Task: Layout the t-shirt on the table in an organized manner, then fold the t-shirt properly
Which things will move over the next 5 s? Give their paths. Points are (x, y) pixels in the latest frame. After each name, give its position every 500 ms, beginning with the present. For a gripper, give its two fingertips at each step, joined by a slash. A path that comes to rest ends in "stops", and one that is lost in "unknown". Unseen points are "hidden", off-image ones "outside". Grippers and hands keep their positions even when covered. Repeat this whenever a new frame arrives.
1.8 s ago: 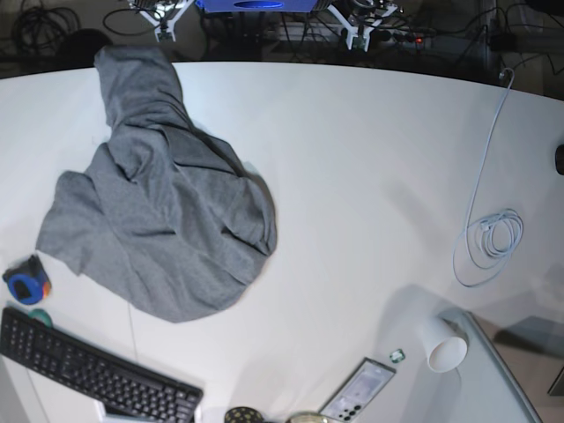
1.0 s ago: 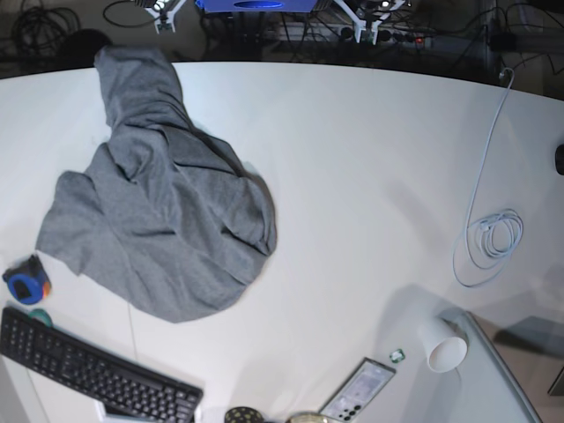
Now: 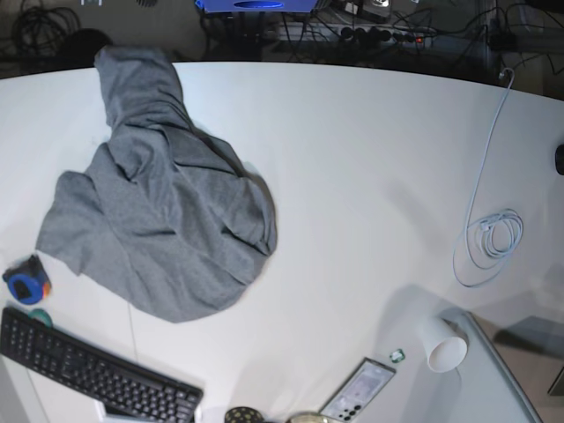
grey t-shirt: (159, 204) (159, 204) (159, 204) (159, 204) (168, 201) (176, 198) (181, 196) (182, 196) (195, 197) (209, 197) (221, 198)
robot's left gripper: outside (404, 96)/(404, 96) (375, 151)/(355, 150) (438, 146)/(437, 146) (436, 146)/(436, 146) (436, 159)/(433, 160) (321, 208)/(291, 203) (280, 161)/(279, 161) (353, 183)/(352, 183) (348, 210)/(347, 210) (356, 205)/(355, 205)
robot's right gripper: outside (81, 77)/(81, 77) (171, 147)/(126, 159) (206, 163)/(164, 178) (255, 153)/(254, 153) (331, 128)/(322, 136) (108, 218)/(88, 220) (86, 228)/(70, 227) (85, 228)/(71, 225) (66, 235)/(49, 236) (104, 197)/(86, 201)

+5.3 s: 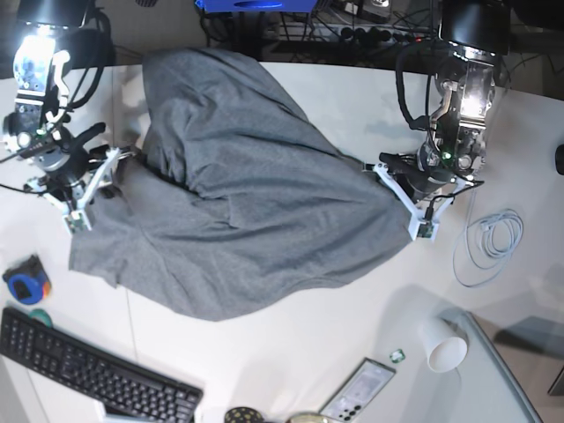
grey t-shirt: (227, 199) (227, 199) (233, 200) (244, 202) (252, 211) (259, 219) (257, 224) (253, 231) stops
robot's left gripper: (402, 194)/(396, 194) (449, 222)/(400, 222) (266, 152)/(216, 129) (285, 131)/(259, 116) (388, 192)/(360, 184) (366, 257)/(338, 249) (300, 166)/(270, 153) (384, 131)/(358, 118) (454, 194)/(428, 183) (430, 260)/(402, 247) (326, 186)/(297, 174)
robot's right gripper: (114, 201)/(97, 206) (118, 201)/(100, 206) (109, 199)/(92, 204) (119, 242)/(103, 244) (94, 239)/(80, 239) (99, 224)/(83, 226) (95, 237)/(79, 238) (80, 241)/(66, 239) (78, 217)/(63, 217) (68, 236)/(53, 237) (70, 219)/(55, 221)

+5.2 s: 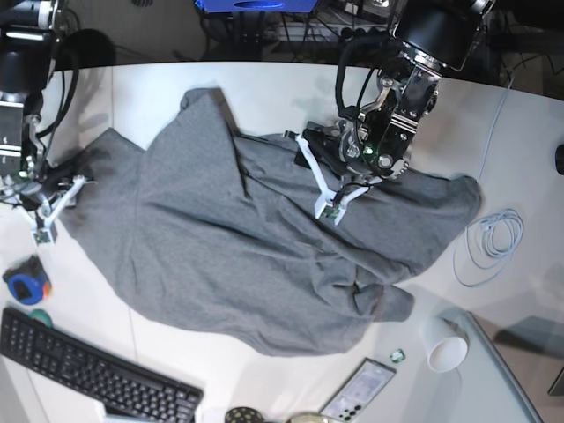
grey t-shirt: (256, 228) (265, 222) (266, 219) (267, 219) (271, 219) (257, 219) (240, 222) (236, 227) (238, 227) (239, 224) (247, 216)
robot's left gripper: (335, 169)/(307, 158) (397, 148)/(372, 134) (424, 176)/(399, 160) (451, 171)/(423, 163) (425, 148)/(397, 141) (420, 141)/(393, 134) (425, 164)/(397, 158) (432, 226)/(401, 220) (352, 179)/(349, 179) (308, 128)/(308, 128) (342, 96)/(341, 96)
robot's right gripper: (73, 211)/(58, 212) (73, 226)/(59, 225) (64, 198)/(49, 199) (129, 278)/(114, 284) (154, 280)/(154, 280) (105, 271)/(105, 272) (48, 239)/(48, 239) (52, 261)/(51, 261) (98, 207)/(98, 207) (113, 212)/(113, 212) (105, 208)/(105, 208)

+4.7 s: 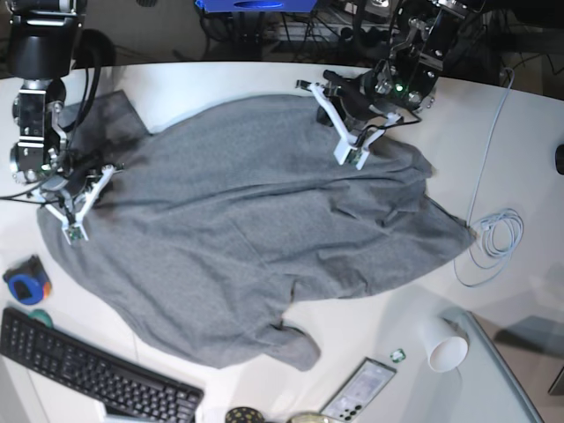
grey t-shirt: (240, 222) (251, 212) (251, 212) (251, 212) (249, 215) (243, 226) (240, 230) stops
robot's left gripper: (330, 112)/(330, 112) (364, 124)/(364, 124) (420, 133)/(390, 134) (397, 96)/(354, 102) (342, 109)/(341, 109) (342, 184)/(341, 184) (308, 208)/(307, 208) (328, 208)/(282, 216) (396, 147)/(358, 167) (375, 159)/(335, 174) (348, 182)/(307, 195)
robot's right gripper: (99, 204)/(99, 204) (102, 210)/(101, 210) (102, 196)/(102, 196) (120, 196)/(119, 196) (118, 199)/(117, 199) (115, 200)/(115, 200) (110, 205)/(109, 205) stops

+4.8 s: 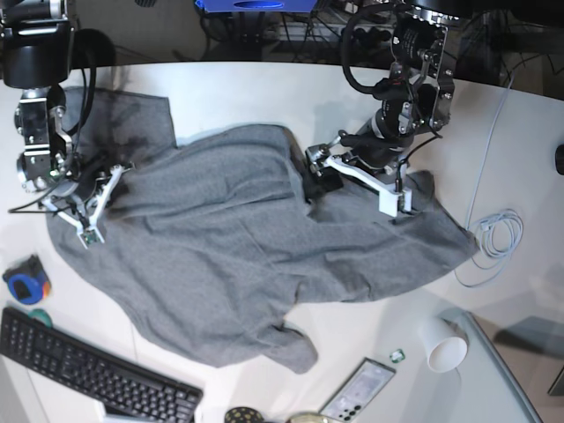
grey t-shirt: (240, 230) (240, 230) (245, 224) (251, 217) (253, 214) (253, 211) (254, 209) (249, 216) (250, 255) (265, 331) (226, 369)
robot's left gripper: (352, 179)/(310, 191) (337, 181)/(320, 186) (340, 187)/(340, 188) (405, 113)/(405, 113) (428, 97)/(428, 97) (428, 101)/(427, 101) (430, 101)/(429, 101) (420, 125)/(419, 125) (427, 281)/(427, 281) (437, 411)/(436, 411) (434, 418)/(434, 418)
robot's right gripper: (109, 205)/(108, 205) (109, 205)/(108, 205) (107, 208)/(107, 209) (107, 209)/(106, 209) (75, 203)/(64, 205) (88, 153)/(61, 155) (102, 142)/(101, 142) (48, 147)/(46, 148) (61, 282)/(59, 283) (74, 397)/(73, 398) (0, 393)/outside

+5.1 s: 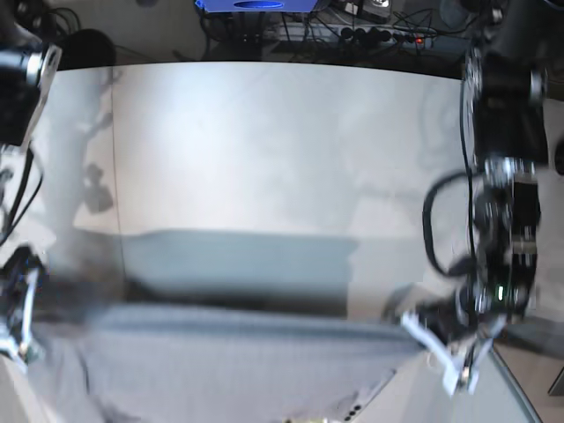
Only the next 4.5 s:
grey t-shirt: (216, 375) (234, 263) (235, 249) (236, 241) (237, 241) (241, 232) (240, 228) stops
robot's left gripper: (428, 343)/(427, 343) (426, 172)/(425, 172) (427, 163)/(427, 163) (468, 162)/(422, 158) (425, 168)/(425, 168) (428, 143)/(428, 143) (438, 163)/(438, 163) (482, 104)/(455, 115) (459, 107)/(431, 118) (457, 111)/(427, 121)
robot's right gripper: (18, 333)/(16, 334) (63, 189)/(61, 189) (62, 160)/(56, 163) (58, 207)/(32, 218) (75, 237)/(75, 237) (57, 198)/(57, 198) (36, 184)/(13, 186) (89, 127)/(51, 134) (95, 119)/(57, 125) (88, 120)/(51, 125)

